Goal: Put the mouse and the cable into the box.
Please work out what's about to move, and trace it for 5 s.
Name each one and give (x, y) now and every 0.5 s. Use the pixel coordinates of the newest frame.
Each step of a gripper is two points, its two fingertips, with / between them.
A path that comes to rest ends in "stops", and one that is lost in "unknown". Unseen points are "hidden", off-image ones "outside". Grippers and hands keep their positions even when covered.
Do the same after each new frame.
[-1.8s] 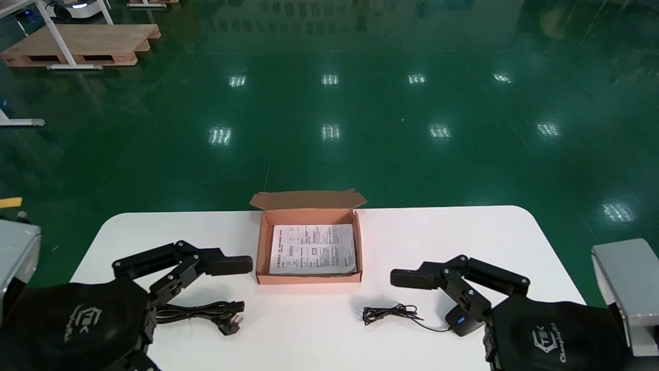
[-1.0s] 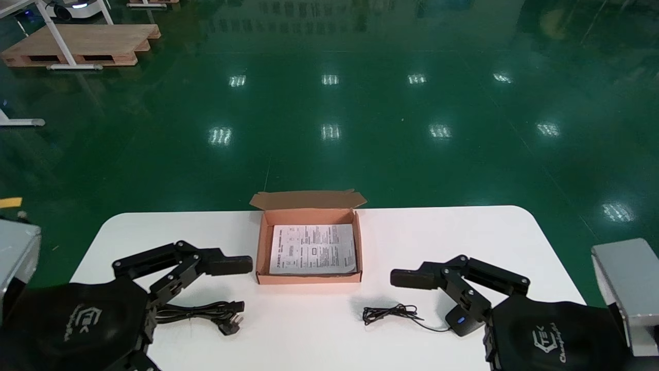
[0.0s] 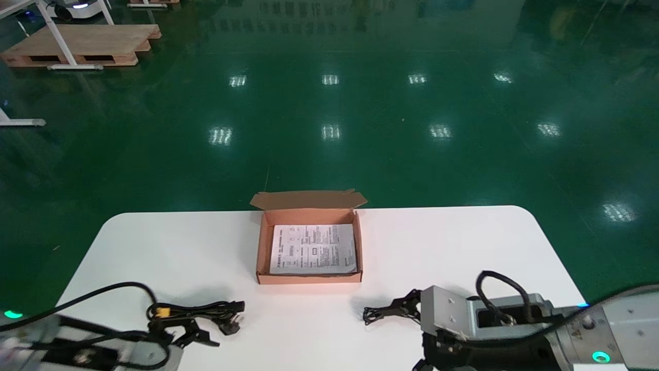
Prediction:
robot's left gripper: outside/(210, 352) outside/(207, 334) (200, 333)/(212, 292) (192, 326)/(202, 287) (189, 332)/(200, 292) (189, 331)/(201, 292) (189, 331)/(201, 292) (189, 331)/(201, 292) (190, 330)/(201, 293) (193, 325)/(201, 298) (197, 317)/(200, 306)
robot's right gripper: outside/(389, 317) (392, 362)/(395, 312) (387, 353)/(392, 303) (397, 356)/(402, 307) (398, 337)/(405, 297) (392, 331)/(396, 293) (391, 323)/(394, 286) (392, 329)/(394, 291) (391, 328)/(394, 291) (390, 321)/(391, 296) (389, 313)/(390, 304)

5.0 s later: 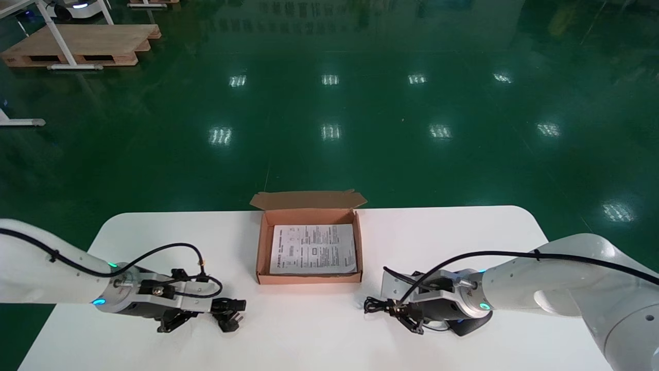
black bundled power cable: (200, 310) (200, 310) (197, 284) (246, 226) (272, 193) (299, 215) (312, 228) (313, 235) stops
black wired mouse: (467, 317) (467, 317) (467, 317) (473, 209) (485, 198) (488, 168) (466, 200) (456, 209) (457, 205) (457, 208) (347, 241)
robot's left gripper: (197, 317)/(200, 306) (198, 314)/(199, 308) (201, 279)/(202, 274) (249, 207)/(249, 202) (275, 198)/(275, 193) (292, 211)/(292, 206) (308, 224)/(308, 219) (309, 228)/(310, 222) (280, 218)/(280, 204) (180, 188)/(173, 161) (173, 189)/(164, 156)
robot's right gripper: (389, 313)/(390, 304) (389, 310)/(389, 307) (404, 283)/(405, 280) (471, 167)/(472, 163) (484, 135)/(486, 131) (482, 138)/(484, 134) (482, 138)/(484, 134) (482, 138)/(484, 134) (479, 139)/(481, 135) (436, 145)/(437, 141) (328, 173)/(328, 169)

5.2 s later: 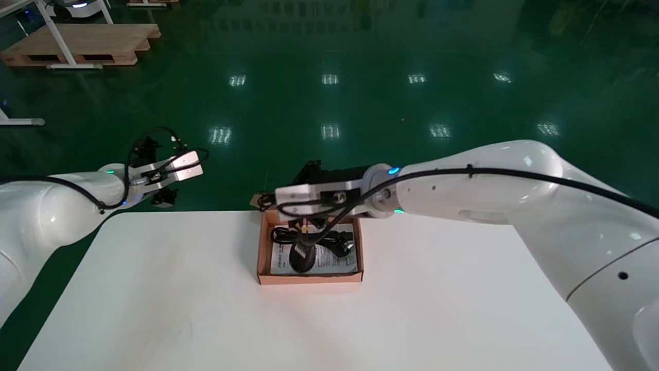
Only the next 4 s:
robot's left gripper: (173, 189)/(163, 155) (173, 189)/(163, 155) (173, 189)/(163, 155) (179, 200)/(168, 167) (217, 245)/(199, 216) (254, 263)/(234, 235) (270, 274)/(252, 235) (243, 358)/(243, 271) outside/(236, 288)
robot's right gripper: (301, 197)/(300, 193) (301, 219)/(300, 215) (307, 215)/(307, 211) (309, 226)/(308, 214) (305, 270)/(312, 240) (309, 295)/(325, 252) (336, 315)/(353, 258) outside/(398, 287) outside/(407, 297)

